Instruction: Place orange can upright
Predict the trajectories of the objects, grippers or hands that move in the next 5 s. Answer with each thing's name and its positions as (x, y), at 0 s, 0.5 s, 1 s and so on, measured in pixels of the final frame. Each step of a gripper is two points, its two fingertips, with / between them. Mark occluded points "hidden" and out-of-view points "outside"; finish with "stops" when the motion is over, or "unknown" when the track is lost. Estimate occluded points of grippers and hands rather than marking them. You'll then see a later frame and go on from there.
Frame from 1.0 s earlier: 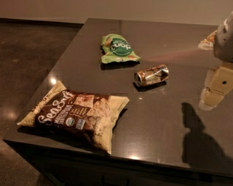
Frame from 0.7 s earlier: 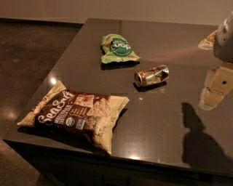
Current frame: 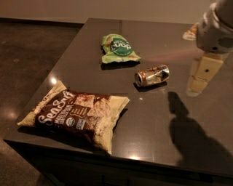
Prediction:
orange can: (151, 76) (151, 76) (151, 76) (151, 76) (151, 76) (151, 76) (152, 76) (152, 74) (154, 69) (154, 65) (154, 63)
robot gripper: (185, 37)/(192, 94) (165, 36)/(179, 88) (147, 42)/(167, 88) (138, 51)/(161, 91) (133, 58)/(157, 94) (132, 62)/(154, 95) (135, 67)/(150, 91) (138, 68)/(146, 85) (139, 61)/(146, 79) (138, 55)/(145, 72) (140, 51)/(143, 68)

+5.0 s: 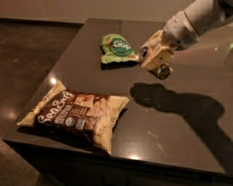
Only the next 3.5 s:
orange can: (154, 63) (153, 64) (150, 63) (148, 62) (148, 61) (148, 62) stops
robot gripper: (140, 51)/(143, 68) (139, 52)/(142, 66) (139, 50)/(140, 64) (139, 49)/(139, 61) (140, 48)/(139, 60) (142, 48)/(141, 60) (143, 48)/(142, 60) (144, 49)/(143, 60)

